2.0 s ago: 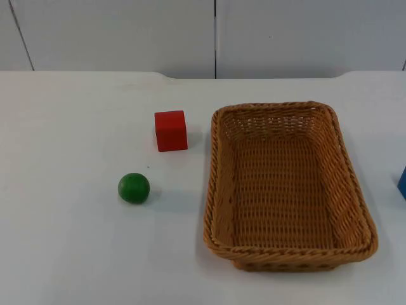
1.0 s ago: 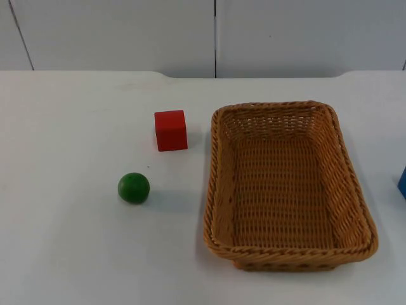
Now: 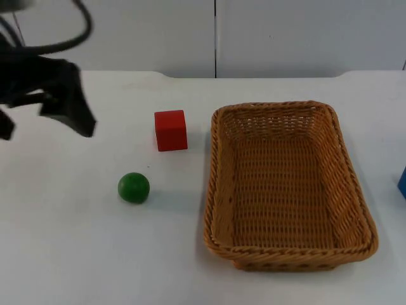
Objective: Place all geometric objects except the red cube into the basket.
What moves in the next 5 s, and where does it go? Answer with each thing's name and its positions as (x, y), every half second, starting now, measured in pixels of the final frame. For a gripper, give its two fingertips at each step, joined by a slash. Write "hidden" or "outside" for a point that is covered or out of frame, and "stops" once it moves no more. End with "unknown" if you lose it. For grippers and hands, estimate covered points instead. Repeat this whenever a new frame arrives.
green ball: (134, 188) (134, 188) (133, 181) (128, 146) (135, 115) (189, 155) (243, 195) (266, 226) (265, 240) stops
left black gripper: (9, 138)/(90, 135) (91, 168)/(157, 173) (106, 188)/(156, 192) (113, 155)/(148, 157) (120, 120)/(158, 128) (170, 146)/(214, 166) (220, 173)/(269, 203) (236, 167)/(298, 205) (228, 116)/(298, 154) (191, 133)/(254, 173) outside

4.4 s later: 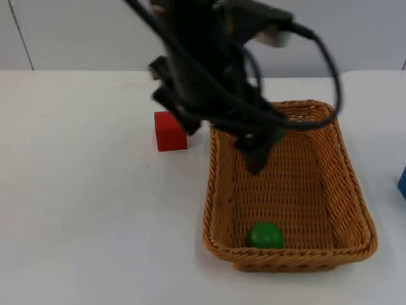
blue cube: (405, 184) (405, 184) (405, 184) (405, 184) (405, 184) (405, 184) (405, 184) hidden hidden hidden (283, 109)
right black gripper: outside outside outside outside outside outside (383, 192)/(405, 174) outside outside outside (255, 116)/(296, 100)

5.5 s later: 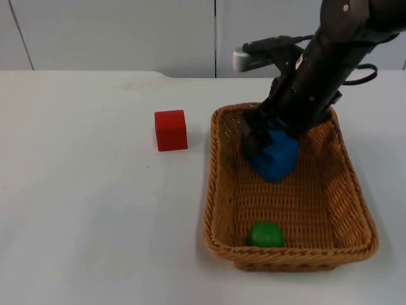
right black gripper: (247, 158)/(296, 136) (246, 93)/(299, 72) outside outside outside outside outside outside outside outside outside

